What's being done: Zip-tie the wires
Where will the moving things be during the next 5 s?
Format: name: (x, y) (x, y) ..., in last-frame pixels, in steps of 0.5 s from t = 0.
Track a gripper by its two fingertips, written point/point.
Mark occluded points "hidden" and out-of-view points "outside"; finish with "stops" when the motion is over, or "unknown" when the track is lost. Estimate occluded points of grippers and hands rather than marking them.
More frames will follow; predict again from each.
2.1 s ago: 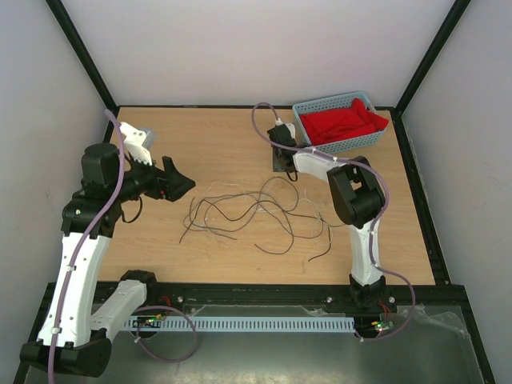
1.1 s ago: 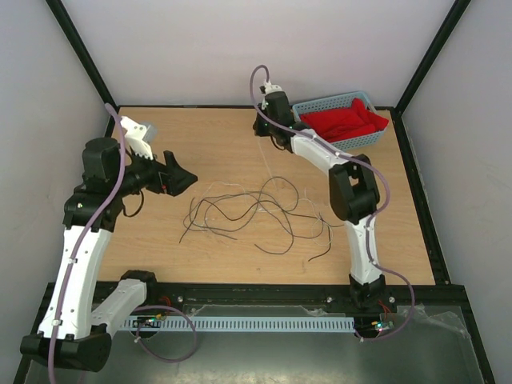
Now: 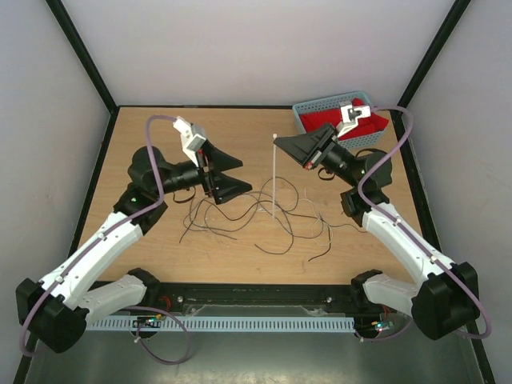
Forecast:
white zip tie: (274, 178) (264, 188) (263, 188) (263, 187) (264, 185) (263, 188) (264, 194) (262, 197) (261, 193) (251, 172) (241, 155)
robot's left gripper: (243, 163)/(252, 185) (263, 169)/(267, 180) (270, 175)/(270, 176) (269, 172)/(269, 173) (269, 172)/(269, 173) (263, 165)/(268, 181) (246, 150)/(248, 163) (260, 161)/(260, 171) (264, 167)/(264, 168) (245, 137)/(245, 137) (231, 113)/(232, 114)
robot's right gripper: (275, 139)/(275, 139) (264, 150)/(264, 150) (264, 147)/(264, 147) (266, 156)/(268, 150) (259, 165)/(260, 162) (261, 164)/(261, 164) (260, 173)/(260, 173) (257, 176)/(257, 176) (257, 175)/(257, 175) (271, 175)/(277, 165) (282, 189)/(290, 179)

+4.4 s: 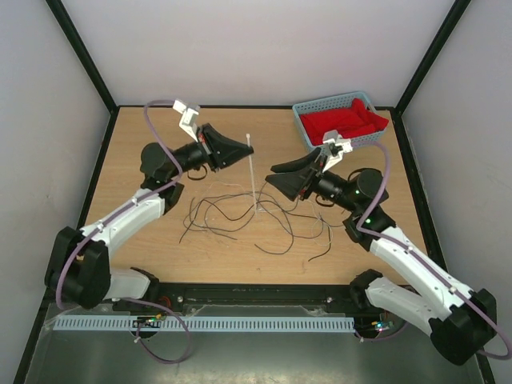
white zip tie: (252, 175) (242, 158) (233, 140) (237, 163) (242, 180) (241, 192) (240, 199) (239, 203) stops
robot's left gripper: (252, 147)/(252, 148) (231, 113)/(231, 113) (234, 114)/(234, 114) (237, 144)/(237, 144) (245, 161)/(245, 161) (245, 178)/(245, 178) (243, 183)/(243, 183) (242, 187)/(242, 187) (242, 190)/(242, 190) stops
robot's right gripper: (266, 176)/(271, 167) (279, 186)/(288, 175) (287, 191)/(296, 180) (286, 195)/(294, 185) (283, 207)/(288, 200) (265, 230)/(270, 220) (250, 247)/(253, 231) (245, 241)/(248, 221) (238, 226)/(242, 208) (239, 211)/(245, 195) (239, 215)/(247, 195)

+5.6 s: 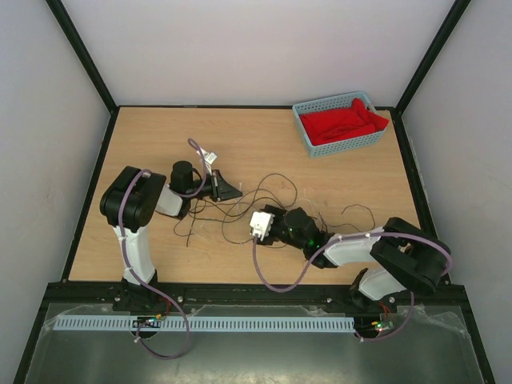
robot's right gripper: (252, 229)/(258, 211) (254, 249)/(255, 232) (244, 250)/(243, 232) (238, 251)/(235, 235) (234, 249)/(230, 234) (232, 249)/(229, 237) (231, 248)/(229, 239) (231, 248)/(230, 242) (232, 248)/(231, 247) (231, 249)/(231, 249) (234, 244)/(234, 244)

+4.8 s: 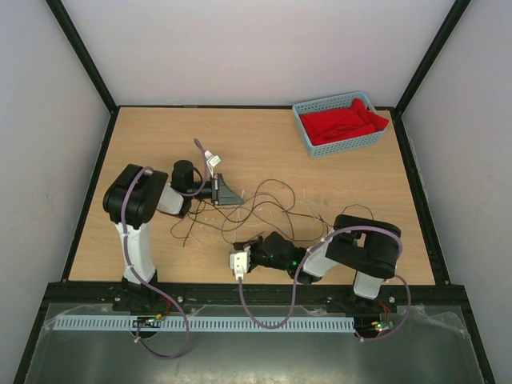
white zip tie: (238, 217) (240, 218) (239, 219) (238, 220) (240, 223) (242, 224) (243, 225) (244, 226) stops
bundle of thin wires: (262, 217) (262, 218) (262, 220) (263, 221) (265, 223) (266, 224) (267, 225) stops
robot's left gripper: (243, 201)/(243, 201) (244, 204)/(244, 204) (245, 206)/(245, 206) (245, 208)/(245, 208) (249, 212)/(249, 213) (248, 213)/(249, 213) stops
robot's right gripper: (233, 245)/(233, 245) (237, 239)/(237, 239) (238, 231)/(238, 231) (241, 237)/(241, 237) (242, 238)/(242, 238) (246, 239)/(246, 239) (247, 234)/(247, 234) (250, 235)/(250, 235) (252, 239)/(252, 239) (251, 234)/(251, 234) (252, 233)/(252, 233)

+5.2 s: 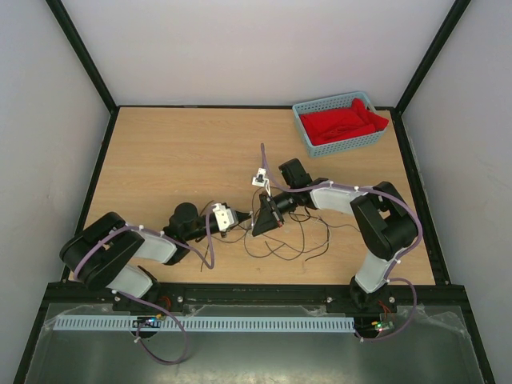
robot's right gripper: (252, 233)/(252, 233) (252, 233)/(252, 233) (252, 233)/(252, 233) (252, 233)/(252, 233) (252, 232)/(252, 232) (252, 230)/(252, 230) (254, 226)/(254, 226) stops

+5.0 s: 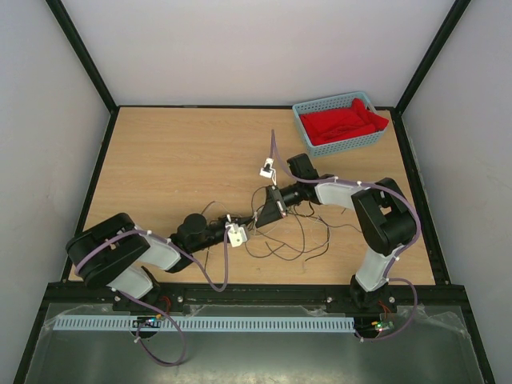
robot's right gripper: (256, 225)/(256, 225) (257, 226)/(257, 226) (256, 223)/(256, 223) (255, 222)/(255, 222) (254, 221)/(254, 221) (254, 220)/(254, 220) (255, 221)/(255, 221) (255, 221)/(255, 220) (255, 218)/(257, 216) (255, 213)/(256, 211) (252, 208)/(254, 206)

